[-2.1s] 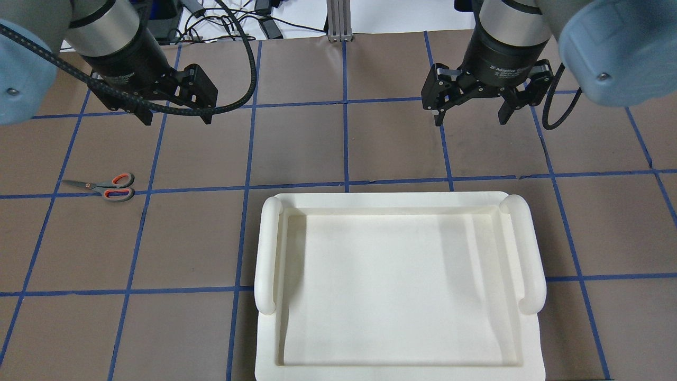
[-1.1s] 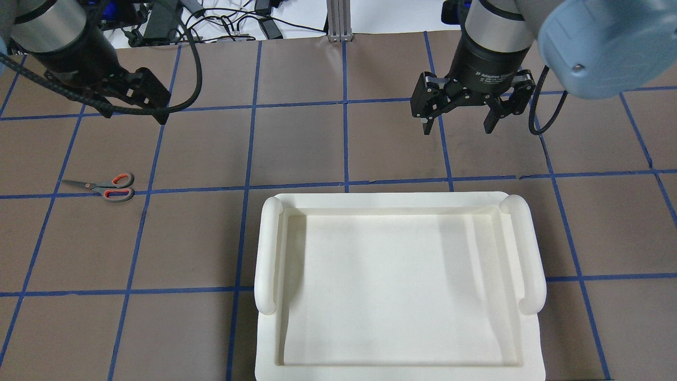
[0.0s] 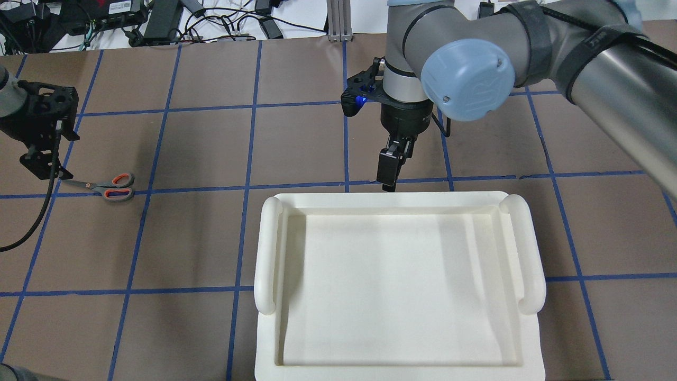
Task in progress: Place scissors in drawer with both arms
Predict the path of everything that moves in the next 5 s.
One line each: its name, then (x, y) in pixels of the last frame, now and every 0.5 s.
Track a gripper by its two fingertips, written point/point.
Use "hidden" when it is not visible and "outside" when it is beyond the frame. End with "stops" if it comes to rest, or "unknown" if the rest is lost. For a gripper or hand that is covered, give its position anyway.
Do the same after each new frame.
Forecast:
orange-handled scissors: (104, 187) (104, 187) (104, 187) (104, 187) (104, 187) (104, 187) (103, 187) (102, 185) (101, 184) (97, 174) (90, 153)
robot's left gripper: (74, 141)/(68, 176) (85, 157)/(68, 189) (94, 164)/(78, 194) (99, 174)/(86, 201) (94, 181)/(83, 205) (97, 180)/(87, 202) (102, 182)/(93, 204) (106, 182)/(99, 201) (103, 184)/(99, 197) (97, 168)/(92, 181) (88, 142)/(82, 155)
robot's right gripper: (389, 189)/(407, 157) (383, 188)/(389, 155) (382, 188)/(378, 157) (385, 198)/(379, 170) (385, 214)/(380, 188) (384, 215)/(381, 192) (384, 207)/(380, 187) (383, 194)/(378, 175) (383, 179)/(378, 162) (386, 168)/(381, 152) (384, 158)/(379, 142)

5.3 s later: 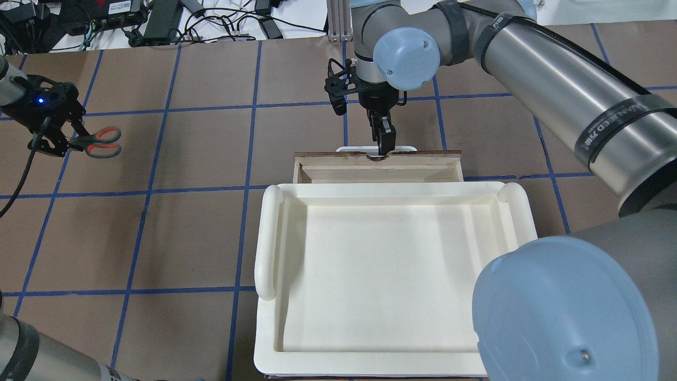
orange-handled scissors: (87, 143) (89, 127) (91, 111) (115, 103) (162, 101) (200, 103) (216, 104) (246, 110) (310, 127) (342, 143) (366, 160)
wooden drawer with white handle: (380, 199) (380, 191) (380, 184) stops
robot's left gripper: (85, 131)/(79, 144) (84, 110)/(78, 124) (87, 104)/(81, 119) (106, 101)/(101, 116) (157, 99)/(154, 114) (195, 102)/(194, 117) (212, 105)/(212, 120) (250, 112)/(251, 127) (300, 123)/(302, 139) (342, 143)/(345, 159) (363, 157)/(366, 172)
robot's right gripper: (384, 154)/(378, 139) (385, 149)/(379, 134) (385, 142)/(379, 128) (384, 139)/(378, 125) (384, 136)/(378, 122) (386, 136)/(375, 109) (394, 119)/(383, 87) (419, 100)/(416, 62) (446, 118)/(468, 82) (440, 123)/(483, 102) (434, 118)/(487, 111)

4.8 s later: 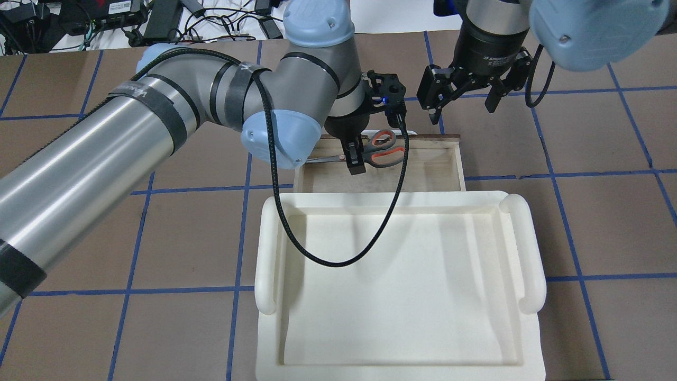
orange-handled scissors: (363, 155) (373, 171) (376, 177) (378, 183) (378, 186) stops
robot's left gripper: (357, 153)/(360, 168) (366, 168)/(369, 183) (367, 175)/(369, 190) (365, 186)/(367, 201) (364, 179)/(368, 206) (351, 153)/(356, 189) (276, 110)/(285, 144) (194, 92)/(214, 120) (160, 105)/(202, 114) (143, 121)/(192, 119) (144, 124)/(194, 118)
robot's right gripper: (435, 119)/(486, 109) (433, 122)/(487, 116) (437, 132)/(492, 126) (440, 135)/(496, 129) (441, 132)/(497, 126) (451, 126)/(508, 122) (455, 125)/(512, 122) (437, 130)/(494, 128) (426, 129)/(482, 125) (427, 121)/(485, 118) (427, 118)/(485, 115)

